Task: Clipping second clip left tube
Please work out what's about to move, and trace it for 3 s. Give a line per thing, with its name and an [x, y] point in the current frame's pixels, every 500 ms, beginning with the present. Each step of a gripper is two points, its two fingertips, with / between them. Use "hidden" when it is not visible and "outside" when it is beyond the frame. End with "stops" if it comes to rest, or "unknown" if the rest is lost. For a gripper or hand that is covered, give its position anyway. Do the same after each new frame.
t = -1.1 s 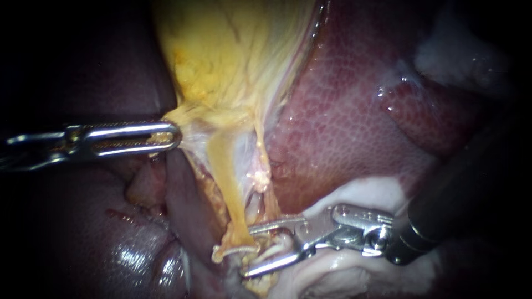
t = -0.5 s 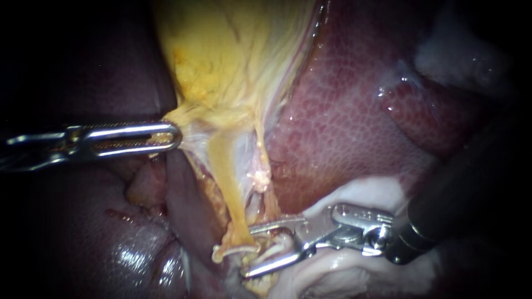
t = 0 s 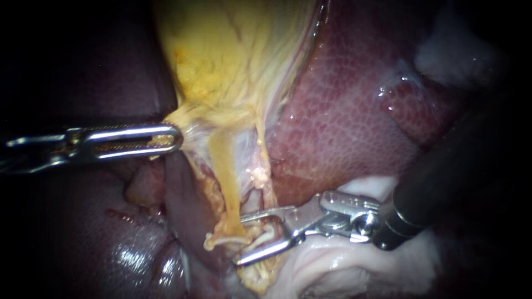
white surgical clip: [227, 241] [218, 243] [234, 234] [236, 234] [235, 237] [232, 243] [229, 247]
white surgical clip: [258, 235] [248, 240] [267, 223] [272, 217] [262, 225] [248, 237] [237, 247]
right gripper: [234, 219]/[235, 263] [224, 224]/[224, 268] [243, 208]/[244, 253] [248, 202]/[250, 245] [236, 210]/[242, 253] [219, 222]/[230, 265] [206, 232]/[220, 275]

